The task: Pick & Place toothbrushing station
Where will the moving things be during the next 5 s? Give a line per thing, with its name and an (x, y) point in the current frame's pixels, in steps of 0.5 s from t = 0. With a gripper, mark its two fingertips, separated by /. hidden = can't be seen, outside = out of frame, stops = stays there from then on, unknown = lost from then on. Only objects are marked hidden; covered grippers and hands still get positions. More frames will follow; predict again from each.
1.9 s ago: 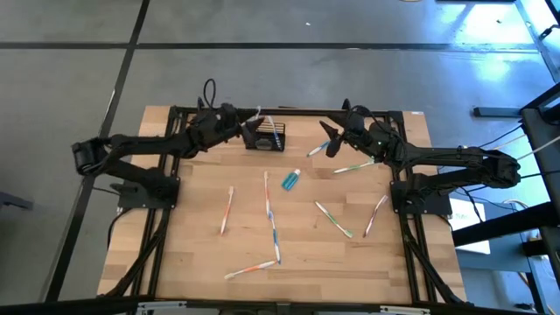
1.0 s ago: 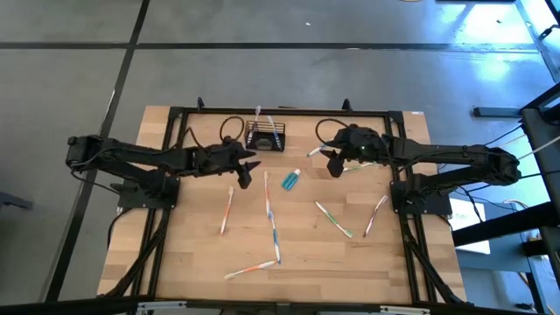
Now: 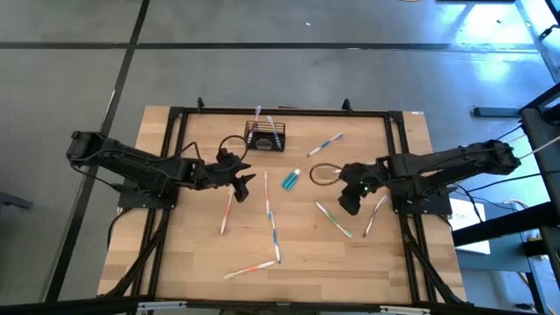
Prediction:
green and white toothbrush: (333, 219) (333, 219) (333, 219) (333, 219) (333, 219) (333, 219) (333, 219) (332, 218) (321, 222) (304, 215) (296, 212)
robot's left gripper: (251, 167)/(255, 174) (251, 165)/(255, 173) (251, 165)/(255, 173) (251, 165)/(255, 173) (251, 165)/(255, 173) (251, 165)/(255, 173) (251, 165)/(255, 173) (251, 166)/(255, 173) (254, 173)/(258, 181) (263, 177)/(266, 184) (273, 184)/(275, 190)
robot's right gripper: (339, 201)/(343, 195) (343, 220)/(346, 213) (338, 239)/(340, 231) (344, 232)/(346, 225) (347, 233)/(351, 221) (346, 236)/(351, 224) (346, 232)/(350, 225) (348, 228)/(348, 227) (337, 229)/(338, 228) (320, 218)/(319, 216) (315, 211)/(315, 210)

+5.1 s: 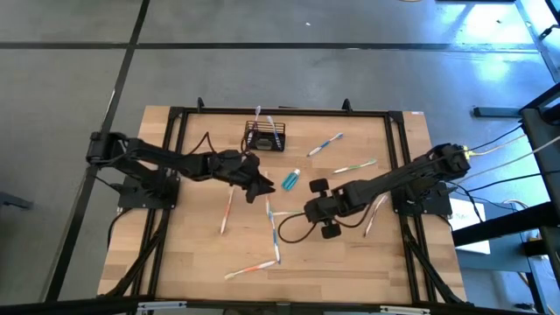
green and white toothbrush: (295, 212) (289, 208) (282, 207) (276, 205) (272, 203) (273, 200) (275, 194) (277, 185) (273, 161) (264, 146) (255, 131)
robot's left gripper: (274, 185)/(275, 190) (282, 193)/(283, 198) (282, 197)/(284, 201) (282, 198)/(283, 203) (282, 200)/(283, 202) (282, 200)/(283, 201) (284, 193)/(284, 194) (285, 180)/(286, 181) (280, 153)/(281, 154) (266, 131)/(267, 132) (256, 116)/(257, 117)
robot's right gripper: (313, 211)/(313, 210) (302, 201)/(302, 200) (295, 190)/(294, 189) (286, 188)/(285, 188) (287, 187)/(286, 186) (287, 191)/(284, 188) (290, 176)/(287, 169) (306, 169)/(306, 159) (315, 178)/(315, 166) (327, 179)/(329, 169) (331, 181)/(335, 171)

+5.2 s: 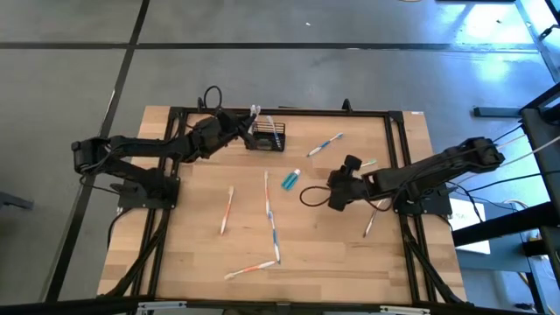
robot's left gripper: (255, 114)/(256, 115) (258, 112)/(259, 113) (256, 111)/(257, 112) (256, 115)/(257, 116) (255, 118)/(256, 119) (254, 120)/(255, 121) (253, 121)/(256, 122) (251, 119)/(257, 122) (245, 115)/(254, 119) (244, 123)/(251, 129) (249, 153)/(255, 161)

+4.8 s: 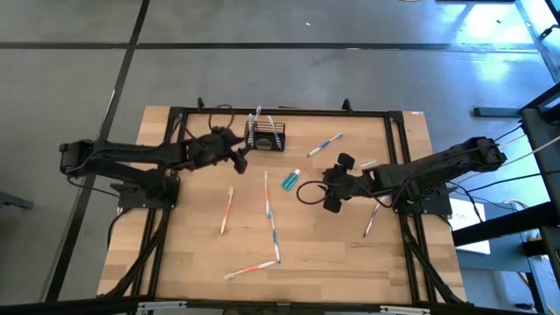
robot's left gripper: (246, 141)/(252, 148) (250, 168)/(254, 177) (249, 187)/(253, 196) (251, 185)/(255, 193) (252, 176)/(257, 184) stops
robot's right gripper: (319, 185)/(323, 174) (318, 178)/(321, 166) (316, 163)/(322, 154) (306, 170)/(313, 164) (297, 176)/(305, 173) (290, 178)/(297, 175) (279, 186)/(286, 182) (279, 191)/(286, 186) (284, 193)/(290, 188) (290, 190)/(294, 184) (297, 170)/(294, 160)

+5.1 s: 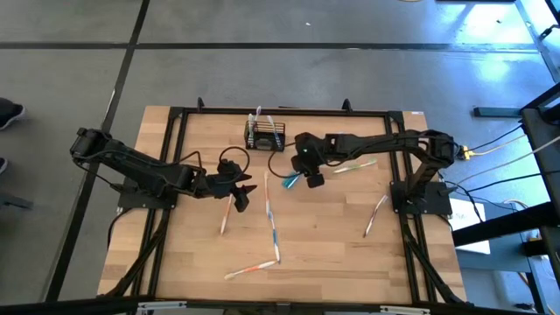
teal toothpaste tube: (291, 179) (291, 179) (290, 179) (290, 177) (290, 180) (292, 185) (299, 184) (308, 186) (306, 186) (302, 185) (291, 186)
robot's left gripper: (252, 177)/(257, 186) (252, 177)/(257, 185) (252, 176)/(256, 184) (251, 176)/(256, 184) (251, 176)/(256, 184) (252, 177)/(256, 186) (252, 178)/(257, 187) (253, 179)/(257, 188) (253, 180)/(257, 190) (254, 181)/(257, 191) (263, 182)/(264, 193)
robot's right gripper: (298, 171)/(296, 161) (301, 176)/(297, 168) (300, 177)/(296, 169) (301, 179)/(299, 172) (301, 182)/(300, 178) (304, 188)/(304, 183) (311, 187)/(311, 182) (321, 187)/(320, 182) (334, 194)/(334, 189) (316, 192)/(317, 186) (300, 194)/(302, 190)

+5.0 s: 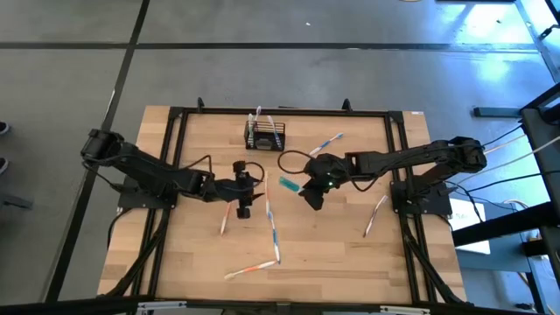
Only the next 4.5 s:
teal toothpaste tube: (291, 186) (292, 186) (290, 188) (285, 189) (282, 190) (280, 191) (281, 191) (277, 183) (262, 163) (253, 155)
robot's left gripper: (263, 182)/(264, 193) (275, 188)/(274, 198) (282, 185)/(280, 195) (281, 183)/(279, 192) (281, 184)/(279, 194) (279, 187)/(278, 191) (278, 188)/(277, 193) (276, 181)/(276, 186) (260, 160)/(261, 166) (252, 154)/(253, 159)
robot's right gripper: (300, 194)/(302, 190) (300, 196)/(303, 193) (299, 200)/(301, 196) (295, 200)/(297, 197) (291, 197)/(293, 194) (291, 197)/(293, 193) (290, 197)/(292, 191) (300, 187)/(299, 179) (308, 173)/(306, 162) (289, 158)/(290, 145)

